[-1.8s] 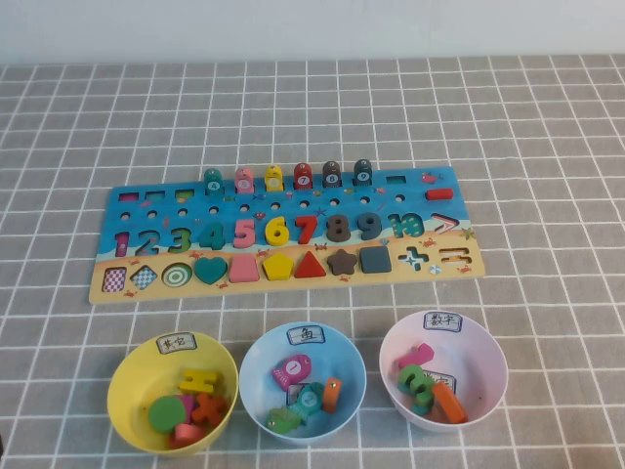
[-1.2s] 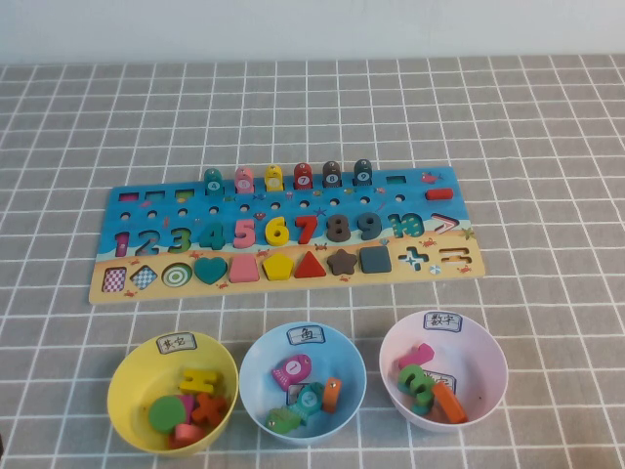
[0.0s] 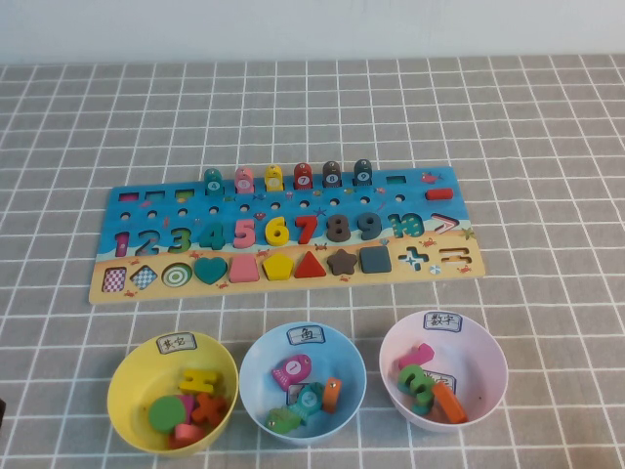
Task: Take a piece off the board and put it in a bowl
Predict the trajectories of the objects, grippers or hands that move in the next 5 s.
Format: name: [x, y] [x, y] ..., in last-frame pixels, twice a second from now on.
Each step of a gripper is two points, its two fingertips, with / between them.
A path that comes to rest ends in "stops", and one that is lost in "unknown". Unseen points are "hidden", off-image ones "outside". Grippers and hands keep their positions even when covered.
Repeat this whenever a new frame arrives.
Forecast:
robot's left gripper: outside outside [43, 346]/[43, 346] [90, 282]/[90, 282] [129, 208]/[129, 208] [189, 161]/[189, 161] [206, 157]/[218, 157] [192, 151]/[221, 148] [195, 174]/[224, 172] [191, 173]/[219, 171] [195, 183]/[223, 181]

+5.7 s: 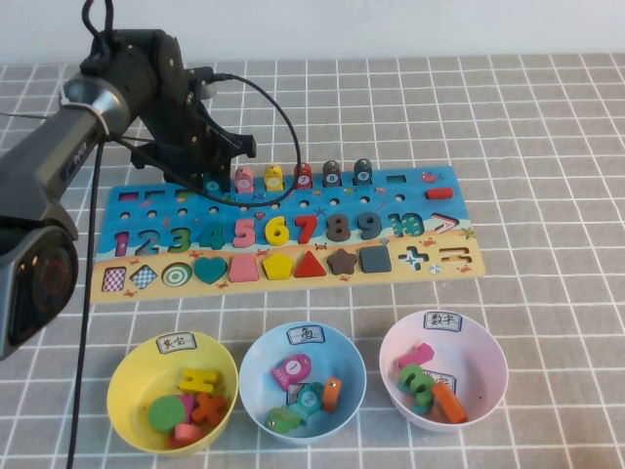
teal wooden fish piece: [213, 181] [213, 181] [213, 181] [212, 181] [212, 180] [210, 169] [202, 134] [198, 118] [206, 227] hidden hidden
robot's left gripper: [204, 187]/[225, 185] [207, 177]/[223, 175] [206, 179]/[221, 178] [206, 180]/[220, 180] [206, 181]/[220, 180] [205, 175]/[220, 174] [191, 124]/[207, 124] [188, 100]/[207, 104] [189, 243]/[209, 251] [246, 362]/[264, 374] [278, 367]/[296, 376]

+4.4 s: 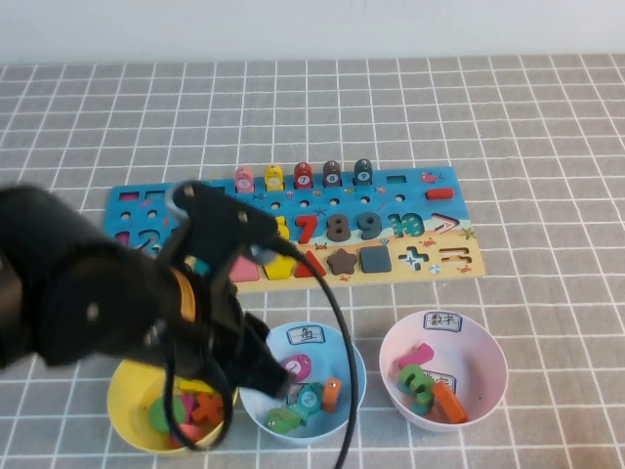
robot's left gripper: [234, 342]/[253, 353] [274, 362]/[293, 371] [281, 380]/[298, 388] [269, 374]/[306, 390] [280, 354]/[288, 358] [231, 284]/[231, 284] [186, 367]/[186, 367] [188, 352]/[188, 352] outside outside outside

